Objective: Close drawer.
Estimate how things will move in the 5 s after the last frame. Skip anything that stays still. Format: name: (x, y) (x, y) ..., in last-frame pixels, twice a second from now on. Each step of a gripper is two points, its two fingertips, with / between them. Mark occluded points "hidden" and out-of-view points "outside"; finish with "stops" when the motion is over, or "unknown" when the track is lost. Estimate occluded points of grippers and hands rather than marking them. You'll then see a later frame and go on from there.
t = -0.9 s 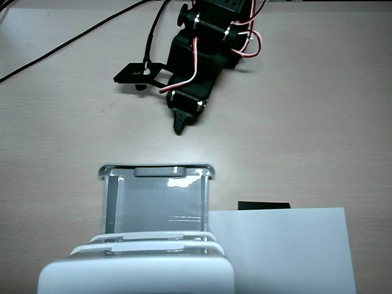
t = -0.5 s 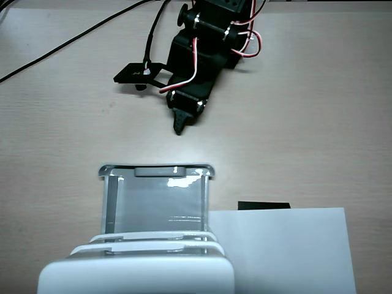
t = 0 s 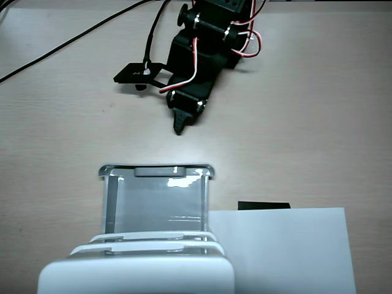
gray translucent plastic drawer: (156, 205) (156, 205) (156, 205) (156, 205) (156, 205) (156, 205) (153, 218) (151, 249) (151, 264) stops
gripper: (176, 136)/(176, 136) (176, 136)/(176, 136) (175, 140)/(174, 140) (165, 153)/(165, 153) (171, 133)/(171, 134) (163, 138)/(163, 139) (151, 164)/(151, 165) (149, 201)/(149, 202) (149, 217)/(149, 217) (144, 205)/(144, 205) (150, 190)/(150, 191)

